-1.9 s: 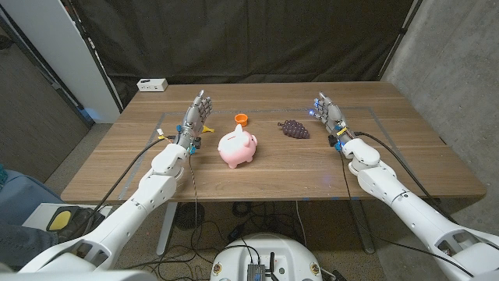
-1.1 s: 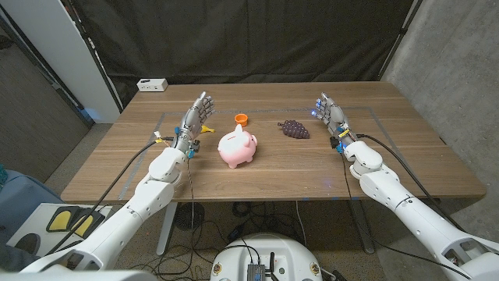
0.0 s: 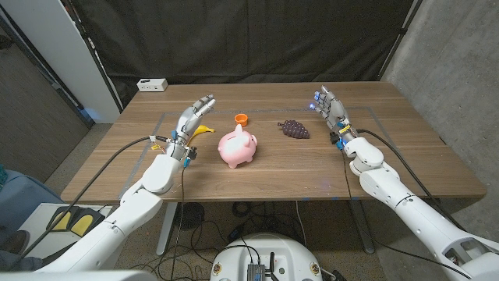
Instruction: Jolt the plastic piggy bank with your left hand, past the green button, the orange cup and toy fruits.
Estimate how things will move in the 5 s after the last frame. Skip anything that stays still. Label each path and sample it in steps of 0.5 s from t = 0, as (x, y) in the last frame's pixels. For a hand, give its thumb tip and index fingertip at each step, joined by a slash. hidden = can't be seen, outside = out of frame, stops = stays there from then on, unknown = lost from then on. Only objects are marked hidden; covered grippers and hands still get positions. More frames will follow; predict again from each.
left robot hand: (214, 100)/(212, 95) (220, 108)/(214, 96) (220, 112)/(212, 96) (228, 117)/(220, 97) (235, 123)/(227, 99) (241, 134)/(235, 105) (245, 146)/(244, 113) (250, 152)/(250, 119) (252, 157)/(255, 123) (251, 157)/(256, 125) (251, 157)/(256, 128)
right robot hand: (323, 87)/(317, 93) (322, 87)/(317, 94) (317, 88)/(312, 94) (316, 90)/(312, 96) (315, 91)/(311, 97) (317, 92)/(313, 98) (319, 93)/(315, 99) (321, 95)/(317, 101) (322, 98)/(317, 103) stops

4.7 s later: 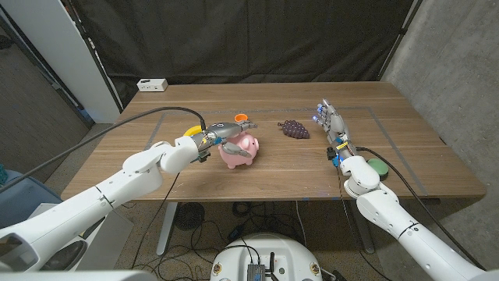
pink plastic piggy bank: (239, 148) (239, 149) (240, 150) (240, 148) (239, 139) (236, 131) (233, 126) (230, 121) (217, 113) (182, 98) (140, 96)
left robot hand: (250, 156)/(257, 126) (252, 157)/(256, 129) (253, 158)/(255, 132) (253, 153)/(254, 129) (252, 143)/(251, 119) (249, 134)/(246, 110) (245, 127)/(240, 104) (241, 122)/(235, 99) (227, 111)/(218, 89) (182, 94)/(171, 73) (129, 93)/(117, 77)

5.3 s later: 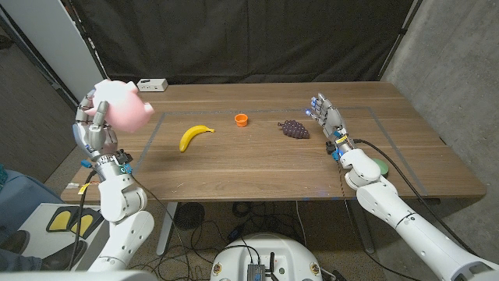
pink plastic piggy bank: (122, 105) (151, 92) (188, 83) (228, 103) (246, 115) (228, 114) (188, 101) (148, 96) (117, 97) (128, 79) (192, 76)
left robot hand: (105, 102)/(96, 91) (139, 89)/(130, 72) (183, 80)/(176, 60) (235, 106)/(232, 82) (260, 122)/(260, 97) (239, 120)/(238, 95) (189, 102)/(183, 77) (138, 94)/(130, 71) (99, 94)/(89, 79) (117, 73)/(100, 58) (196, 73)/(183, 51)
right robot hand: (320, 94)/(313, 98) (323, 95)/(317, 99) (327, 96)/(321, 101) (329, 97)/(323, 101) (330, 97)/(324, 102) (328, 98)/(322, 103) (322, 98)/(316, 103) (318, 97)/(313, 102) (319, 97)/(313, 103) (322, 99)/(317, 103) (325, 100)/(319, 105)

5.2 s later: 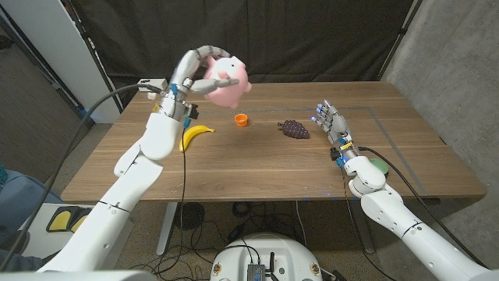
pink plastic piggy bank: (226, 81) (229, 96) (232, 110) (230, 113) (225, 114) (223, 117) (226, 120) (230, 123) (234, 125) (239, 127) (242, 129)
left robot hand: (238, 81)/(229, 55) (242, 100)/(239, 76) (246, 119)/(248, 97) (244, 122)/(247, 100) (240, 122)/(242, 101) (238, 124)/(240, 104) (240, 127)/(242, 106) (243, 129)/(245, 109) (247, 131)/(248, 110) (252, 131)/(251, 111) (254, 131)/(254, 113)

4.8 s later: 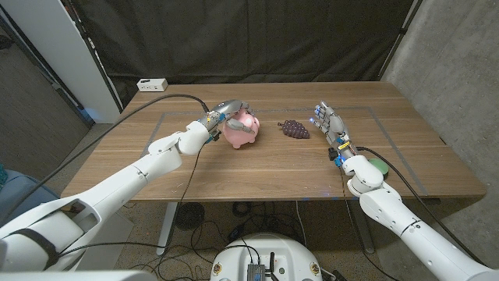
left robot hand: (253, 131)/(253, 112) (255, 132)/(255, 114) (256, 132)/(253, 112) (257, 129)/(254, 111) (259, 127)/(254, 110) (260, 126)/(254, 107) (259, 122)/(252, 101) (255, 111)/(246, 92) (247, 98)/(239, 85) (230, 88)/(226, 82) (212, 84)/(213, 85)
right robot hand: (322, 101)/(317, 107) (322, 101)/(317, 106) (321, 101)/(317, 106) (321, 102)/(316, 106) (321, 102)/(316, 107) (321, 103)/(316, 108) (320, 103)/(316, 107) (320, 100)/(315, 104) (320, 96)/(316, 100) stops

